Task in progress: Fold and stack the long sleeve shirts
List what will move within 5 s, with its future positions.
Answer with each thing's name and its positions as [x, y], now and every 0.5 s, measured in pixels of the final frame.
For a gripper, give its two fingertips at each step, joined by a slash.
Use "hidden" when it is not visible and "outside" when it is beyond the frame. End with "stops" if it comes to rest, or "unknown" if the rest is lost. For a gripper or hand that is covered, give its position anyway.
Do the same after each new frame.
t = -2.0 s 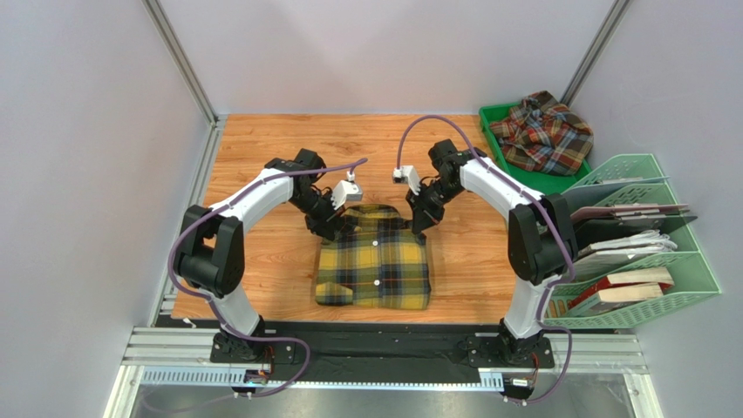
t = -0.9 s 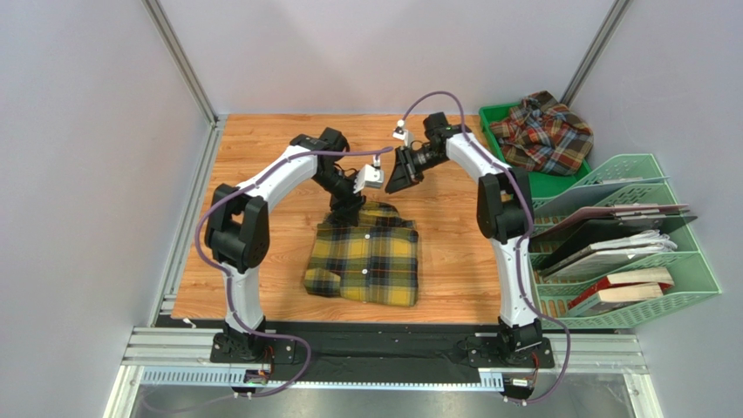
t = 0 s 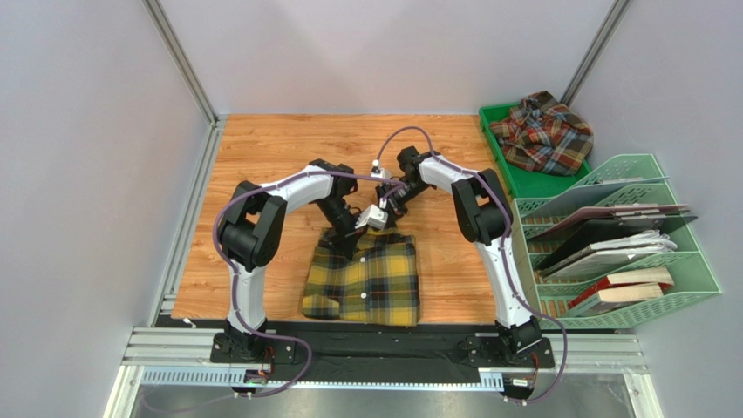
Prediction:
yellow plaid shirt: [362, 277] [362, 290] [363, 287] [361, 276] [358, 263] [358, 257] [356, 252] [354, 246] [353, 246] [357, 241] [362, 240]
robot's left gripper: [353, 260]/[353, 260] [353, 265]/[353, 265] [353, 259]/[353, 259] [356, 232]/[356, 232] [356, 226]/[356, 226] [339, 203]/[344, 212] [352, 226]/[359, 224] [339, 206]/[350, 201] [335, 267]/[348, 256] [332, 257]/[342, 246] [338, 262]/[349, 250]
robot's right gripper: [374, 230]/[375, 230] [371, 240]/[372, 239] [364, 226]/[365, 226] [366, 233]/[367, 233] [368, 228]/[370, 227] [400, 197]/[406, 197] [382, 230]/[389, 232] [388, 203]/[401, 208] [353, 268]/[367, 273] [375, 244]/[392, 252] [365, 269]/[379, 278]

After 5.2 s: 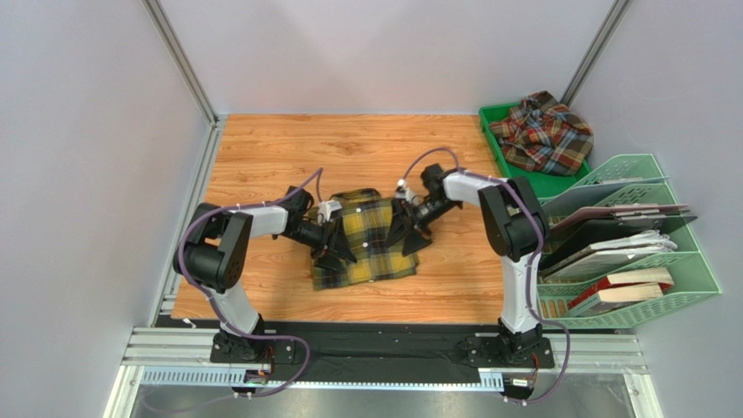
yellow plaid shirt: [365, 240] [370, 245] [378, 257] [391, 272] [391, 272] [391, 272] [391, 271] [338, 200] [303, 164] [329, 221] [332, 225]
robot's left gripper: [346, 270]/[357, 262] [312, 216]/[331, 212] [284, 216]/[304, 211] [315, 221]/[328, 217] [346, 227]/[358, 224] [362, 242]/[372, 238] [375, 250]/[375, 250] [331, 160]/[331, 160] [318, 191]/[318, 191] [354, 226]/[363, 241] [318, 201]/[320, 204]
robot's right gripper: [387, 246]/[403, 254] [367, 222]/[383, 211] [370, 264]/[376, 243] [392, 262]/[393, 242] [393, 261]/[404, 248] [392, 259]/[405, 247] [391, 257]/[405, 247] [414, 220]/[429, 217] [417, 222]/[432, 220] [419, 227]/[434, 226] [420, 233]/[434, 236]

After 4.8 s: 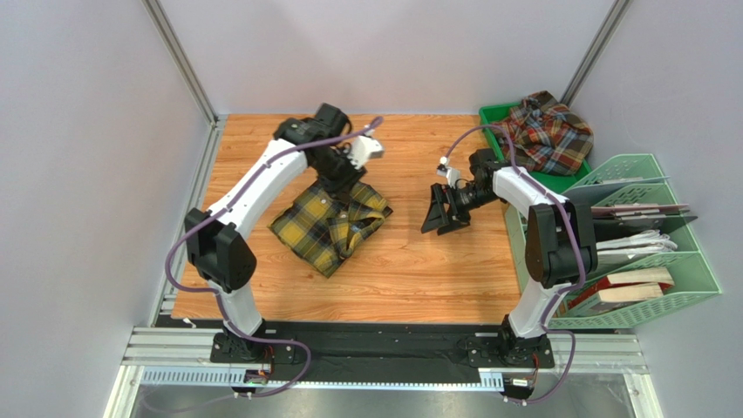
yellow plaid shirt: [331, 225] [334, 226] [349, 231] [356, 238] [362, 247] [360, 246] [358, 227] [355, 225] [312, 206] [276, 193] [274, 188]
robot's left gripper: [343, 194]/[347, 201] [318, 248]/[318, 248] [379, 239]/[380, 241] [323, 220]/[324, 220] [339, 246]/[342, 246] [338, 229]/[338, 229] [317, 209]/[331, 212] [355, 231]/[376, 247] [287, 200]/[312, 206] [262, 190]/[288, 188] [256, 185]/[275, 195]
robot's right gripper: [421, 232]/[436, 233] [425, 228]/[438, 233] [437, 227]/[450, 234] [422, 244]/[435, 249] [422, 250]/[436, 252] [412, 238]/[414, 238] [400, 216]/[412, 214] [421, 201]/[443, 197] [433, 207]/[455, 205] stops

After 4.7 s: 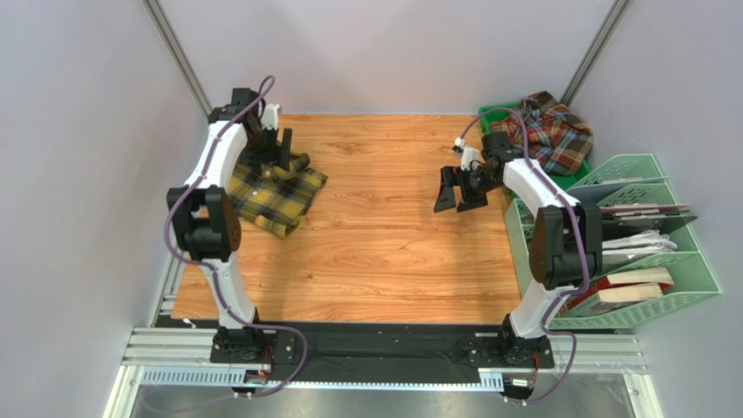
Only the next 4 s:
yellow plaid shirt: [274, 192] [274, 184] [274, 176] [270, 167] [268, 163] [259, 151] [255, 145] stops
robot's left gripper: [263, 169]/[288, 170] [263, 216]/[275, 226] [295, 211]/[303, 214] [281, 189]/[302, 193] [279, 209]/[301, 211] [261, 187]/[282, 186] [255, 173]/[278, 173] [227, 92]/[260, 102] [292, 212]/[316, 224]
robot's right gripper: [435, 211]/[457, 210] [433, 208]/[453, 208] [434, 210]/[454, 209] [434, 209]/[454, 209] [434, 209]/[455, 209] [436, 210]/[457, 210] [437, 208]/[458, 209] [441, 186]/[463, 184] [447, 218]/[470, 215]

